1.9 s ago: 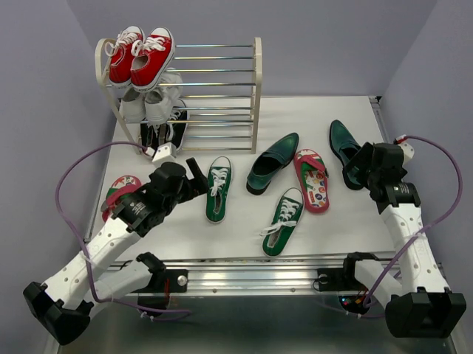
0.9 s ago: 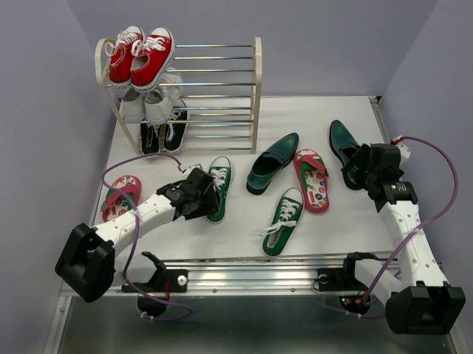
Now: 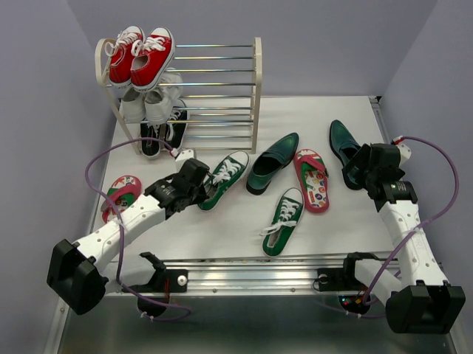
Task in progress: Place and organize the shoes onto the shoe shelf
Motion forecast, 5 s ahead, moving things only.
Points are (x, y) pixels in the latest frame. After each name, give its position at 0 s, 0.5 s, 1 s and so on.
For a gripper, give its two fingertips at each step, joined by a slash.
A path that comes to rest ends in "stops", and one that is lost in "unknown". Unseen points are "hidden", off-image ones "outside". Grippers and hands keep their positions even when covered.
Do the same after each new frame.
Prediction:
green sneaker with white laces: (223, 181) (217, 172) (202, 142) (202, 132) (200, 127) (201, 128) (200, 131) stops
robot's left gripper: (201, 193)/(201, 193) (197, 186)/(197, 186) (190, 160)/(190, 160) (188, 149)/(188, 149) (188, 142)/(188, 142) (191, 143)/(191, 143) (187, 146)/(196, 137) (182, 143)/(200, 128) (176, 163)/(197, 149) (168, 176)/(191, 164) (169, 181)/(192, 169)
robot's right gripper: (349, 167)/(372, 183) (349, 167)/(372, 183) (349, 167)/(372, 183) (349, 167)/(371, 183) (349, 167)/(371, 183) (349, 167)/(371, 183) (349, 167)/(372, 183) (349, 168)/(372, 184) (310, 180)/(333, 189) (270, 225)/(297, 228) (270, 237)/(297, 244)

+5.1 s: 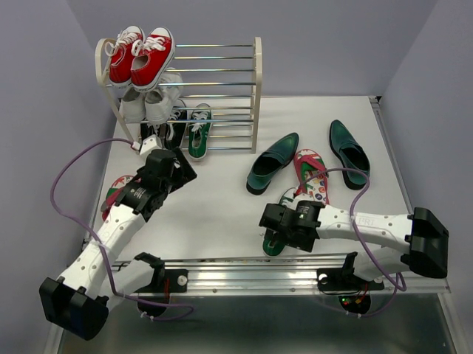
green sneaker with white laces: (283, 222) (283, 222) (283, 222) (283, 222) (282, 223) (258, 226) (234, 221) (233, 176) (229, 152) (229, 136) (230, 131)
robot's right gripper: (272, 238)/(298, 246) (271, 240)/(295, 248) (273, 237)/(298, 246) (272, 245)/(295, 251) (280, 248)/(281, 249) (268, 250)/(268, 250) (256, 234)/(256, 234) (251, 194)/(251, 194) (238, 169)/(238, 169) (241, 158)/(241, 158) (241, 152)/(241, 152)

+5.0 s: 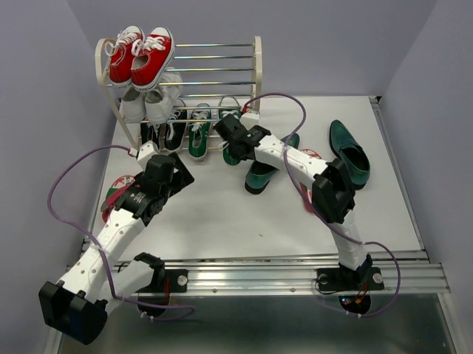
green sneaker with white laces: (230, 131) (231, 128) (229, 130) (230, 135) (229, 133) (230, 133) (234, 125) (234, 116) (234, 117) (235, 123) (236, 124)
robot's right gripper: (241, 152)/(241, 152) (241, 149)/(241, 149) (239, 147)/(240, 148) (240, 145)/(241, 145) (243, 141)/(243, 141) (243, 140)/(243, 140) (244, 133)/(244, 133) (242, 121)/(242, 121) (241, 124)/(241, 124) (241, 129)/(243, 131) (235, 129)/(249, 140)

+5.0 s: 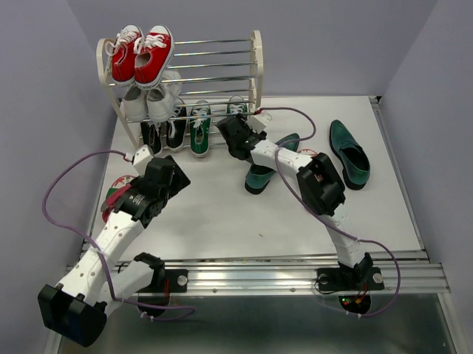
red patterned flip-flop: (120, 209) (120, 209) (120, 209) (120, 209) (121, 209) (128, 209) (155, 203) (174, 190) (184, 175) (185, 139) (189, 117)
robot's left gripper: (161, 191)/(183, 177) (158, 197)/(179, 181) (143, 200)/(161, 179) (119, 215)/(127, 190) (120, 214)/(125, 193) (125, 196)/(125, 196) (159, 187)/(159, 187) (185, 178)/(185, 178) (182, 160)/(182, 160) (181, 121)/(181, 121) (184, 95)/(184, 95)
robot's right gripper: (234, 129)/(249, 140) (227, 130)/(249, 140) (227, 148)/(251, 151) (234, 155)/(259, 156) (236, 157)/(260, 157) (234, 158)/(259, 158) (235, 160)/(260, 160) (240, 161)/(265, 161) (245, 161)/(270, 162) (247, 158)/(273, 160) (248, 158)/(274, 160)

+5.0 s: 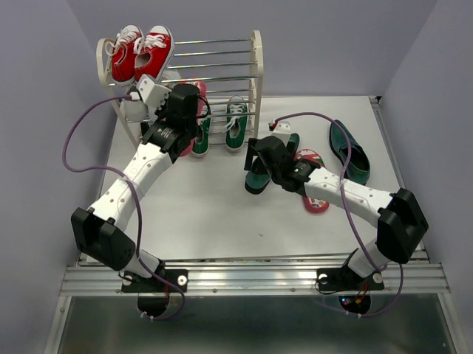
green sneaker with white laces: (200, 129) (200, 129) (200, 129) (203, 124) (204, 118) stops
green sneaker with white laces: (236, 124) (236, 124) (236, 123) (236, 117) (237, 110) stops
red patterned flip-flop: (189, 118) (191, 108) (195, 104) (198, 100) (200, 96) (200, 96) (200, 96) (200, 96) (200, 96) (203, 94) (204, 90)
cream and chrome shoe shelf: (183, 91) (183, 91) (183, 90) (185, 86) (188, 81) stops
robot's left gripper: (183, 97)/(183, 97) (184, 84)/(184, 84) (189, 84)/(189, 84) (193, 79)/(193, 79) (187, 87)/(197, 70) (192, 94)/(206, 74) (167, 131)/(183, 112) (151, 179)/(167, 159) stops
robot's right gripper: (248, 158)/(274, 160) (250, 157)/(276, 159) (251, 158)/(276, 159) (251, 158)/(276, 159) (249, 160)/(274, 160) (237, 165)/(261, 161) (207, 147)/(229, 140) (188, 123)/(211, 123) (185, 115)/(206, 122) (189, 115)/(205, 120) (197, 103)/(212, 106)

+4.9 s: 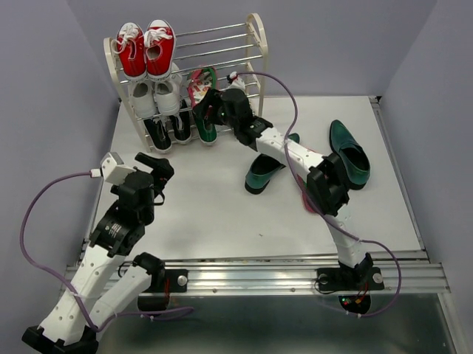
red patterned flip-flop: (312, 181) (312, 181) (312, 181) (312, 181) (312, 181) (312, 181) (312, 181) (311, 178) (300, 153) (261, 129) (257, 122)
robot's left gripper: (149, 179)/(166, 160) (151, 178)/(169, 159) (151, 178)/(168, 159) (150, 181)/(168, 162) (157, 182)/(175, 164) (160, 182)/(178, 164) (159, 182)/(178, 164) (157, 182)/(175, 164) stops
robot's right gripper: (195, 108)/(210, 111) (196, 106)/(210, 107) (197, 114)/(218, 116) (227, 129)/(250, 130) (310, 189)/(335, 197) (303, 196)/(328, 200) (304, 200)/(328, 203) (307, 203)/(325, 205) (303, 174)/(322, 176) (259, 142)/(278, 140) (258, 125)/(278, 124)

